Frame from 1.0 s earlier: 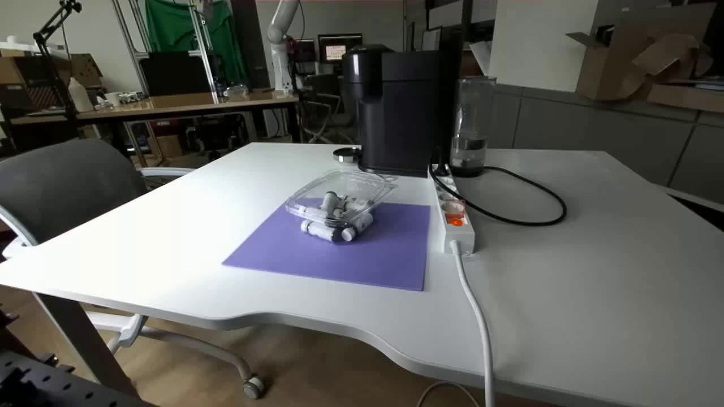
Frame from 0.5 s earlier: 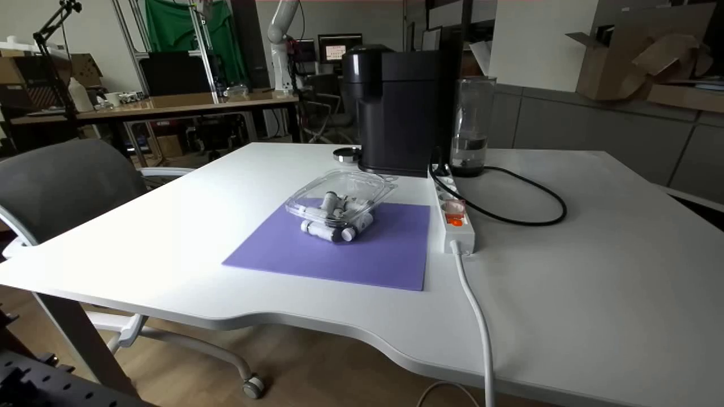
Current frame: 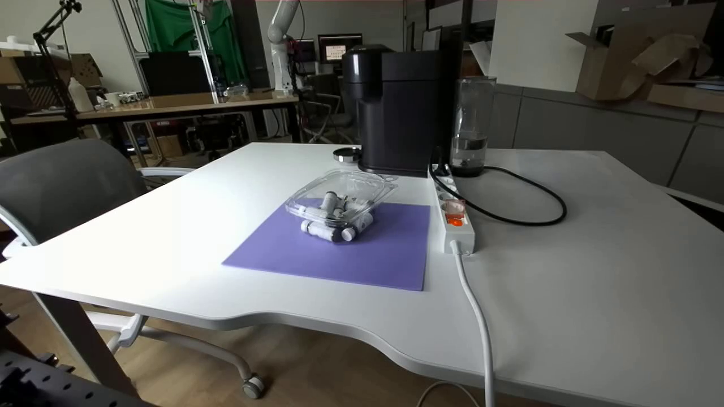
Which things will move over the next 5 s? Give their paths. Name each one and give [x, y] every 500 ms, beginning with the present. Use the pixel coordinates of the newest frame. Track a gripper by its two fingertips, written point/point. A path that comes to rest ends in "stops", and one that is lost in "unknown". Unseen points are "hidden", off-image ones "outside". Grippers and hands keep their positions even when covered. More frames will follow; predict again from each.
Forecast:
clear plastic container lid: [337, 193] [337, 193] [337, 193] [337, 193] [337, 193] [337, 193] [337, 193] [337, 193] [337, 193] [336, 190] [327, 180]
black two-finger gripper: outside outside [336, 75]/[404, 83] [343, 86]/[408, 93] [354, 106]/[416, 110] [361, 128]/[418, 131] [363, 152]/[414, 156] [361, 166]/[409, 173] [360, 173]/[406, 181] [352, 172]/[398, 182] [337, 156]/[383, 172]

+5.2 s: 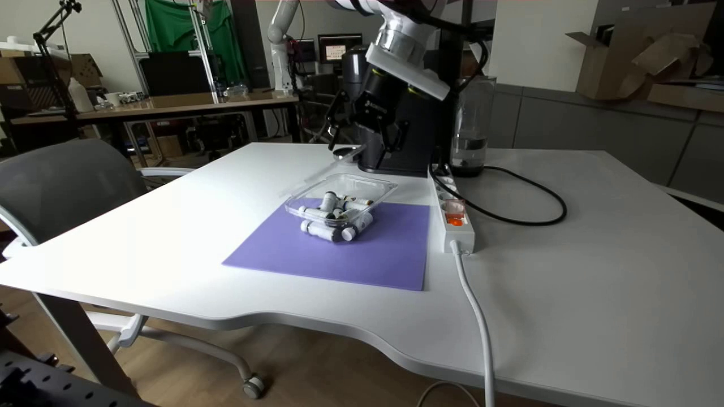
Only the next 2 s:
clear plastic container lid: [324, 176] [305, 170] [286, 164] [283, 178] [281, 191]
black two-finger gripper: [330, 149]/[377, 167] [300, 142]/[347, 161] [269, 135]/[317, 155] [259, 131]/[308, 144] [248, 128]/[300, 133]

